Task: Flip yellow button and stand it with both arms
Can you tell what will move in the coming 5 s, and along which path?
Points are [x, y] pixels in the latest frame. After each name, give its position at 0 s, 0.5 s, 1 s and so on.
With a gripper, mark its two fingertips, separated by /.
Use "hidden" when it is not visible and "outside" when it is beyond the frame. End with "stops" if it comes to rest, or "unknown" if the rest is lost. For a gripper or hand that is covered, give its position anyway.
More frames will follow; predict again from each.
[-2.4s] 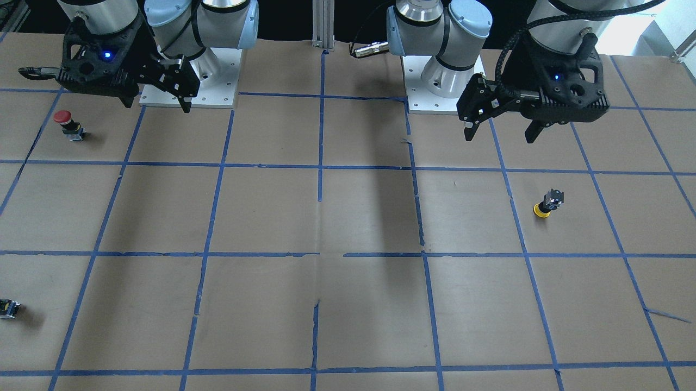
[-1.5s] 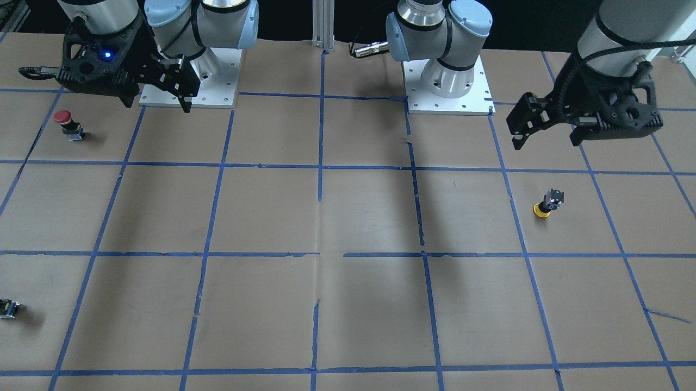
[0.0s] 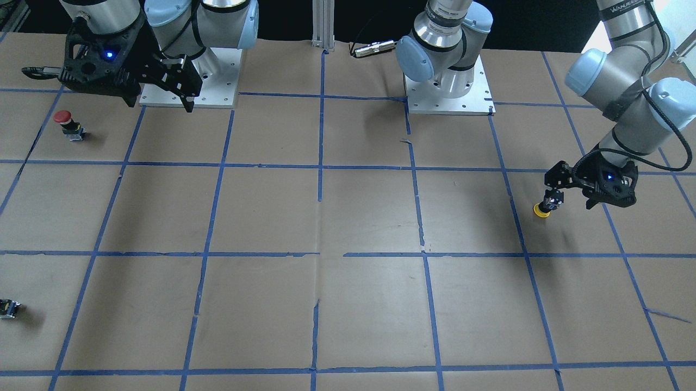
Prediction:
yellow push button: [548, 203] [548, 203] [548, 203] [541, 202] [510, 196] [478, 190] [439, 177] [364, 126] [324, 87] [318, 62] [318, 63]
robot's left gripper: [586, 207]/[549, 197] [575, 204]/[539, 193] [570, 204]/[539, 194] [563, 203]/[542, 196] [552, 204]/[539, 199] [522, 201]/[511, 196] [451, 171]/[442, 163] [370, 130]/[363, 118] [336, 81]/[334, 65] [333, 66]/[334, 48] [333, 67]/[334, 49]
robot's right gripper: [189, 108]/[136, 103] [188, 110]/[136, 105] [187, 109]/[134, 104] [188, 109]/[135, 104] [186, 110]/[134, 104] [196, 120]/[149, 109] [229, 124]/[198, 109] [234, 116]/[221, 98] [246, 108]/[237, 92] [272, 84]/[262, 74] [294, 62]/[283, 57]

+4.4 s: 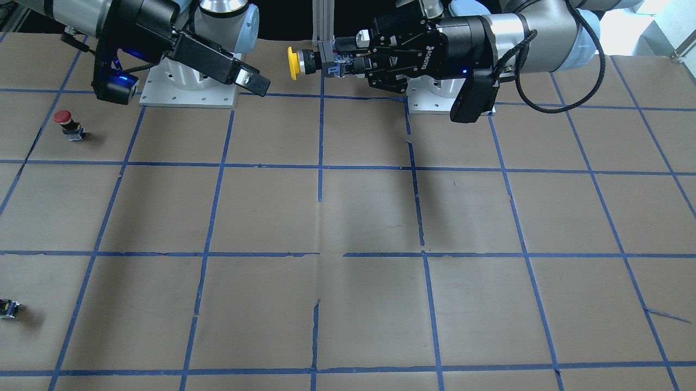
yellow push button: [318, 62] [318, 63] [319, 63] [318, 64] [318, 63] [317, 63] [317, 62] [261, 95] [199, 131] [143, 159] [99, 173]
robot's left gripper: [333, 65]/[334, 47] [333, 67]/[334, 49] [333, 65]/[334, 47] [333, 67]/[334, 50] [333, 67]/[334, 50] [333, 69]/[334, 47] [340, 77]/[342, 28] [348, 99]/[340, 57] [377, 134]/[353, 108] [431, 158]/[395, 145] [491, 143]/[446, 142]
robot's right gripper: [266, 88]/[257, 77] [293, 63]/[282, 58] [301, 58]/[289, 55] [307, 57]/[299, 54] [308, 57]/[302, 55] [307, 57]/[302, 55] [304, 58]/[299, 56] [252, 96]/[249, 92] [186, 136]/[179, 132] [141, 152]/[126, 151] [98, 173]/[78, 176]

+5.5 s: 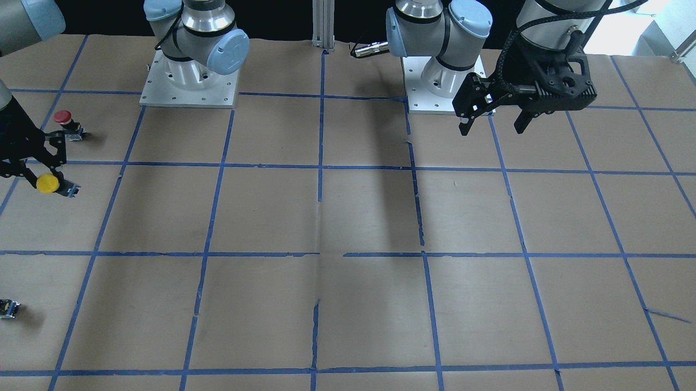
yellow push button: [57, 186] [47, 189] [42, 197] [37, 204] [38, 207] stops
robot's left gripper: [516, 131]/[465, 132] [519, 142]/[466, 142] [531, 144]/[477, 144] [532, 146]/[478, 147] [533, 144]/[479, 145] [535, 140]/[480, 141] [534, 136]/[479, 137] [533, 135]/[479, 136] [536, 128]/[482, 130] [532, 126]/[478, 130] [517, 119]/[466, 119]
robot's right gripper: [61, 180]/[40, 185] [50, 183]/[29, 190] [37, 197]/[18, 204] [37, 201]/[18, 209] [38, 201]/[20, 210] [42, 203]/[24, 212] [50, 195]/[12, 213] [42, 182]/outside [36, 166]/outside [40, 160]/outside [91, 150]/[40, 148]

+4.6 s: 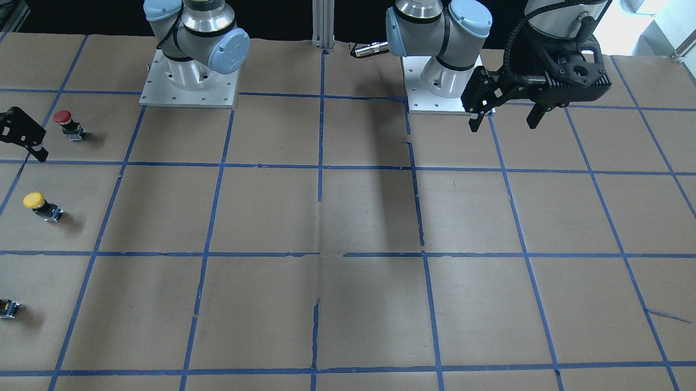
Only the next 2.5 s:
robot's left gripper: [528, 126]/[475, 129] [519, 118]/[468, 119] [532, 124]/[479, 127] [525, 144]/[469, 145] [519, 137]/[464, 137] [523, 132]/[467, 133]
robot's right gripper: [44, 159]/outside [104, 147]/[52, 144] [180, 114]/[129, 106] [190, 107]/[138, 99] [184, 124]/[134, 114] [178, 124]/[128, 114]

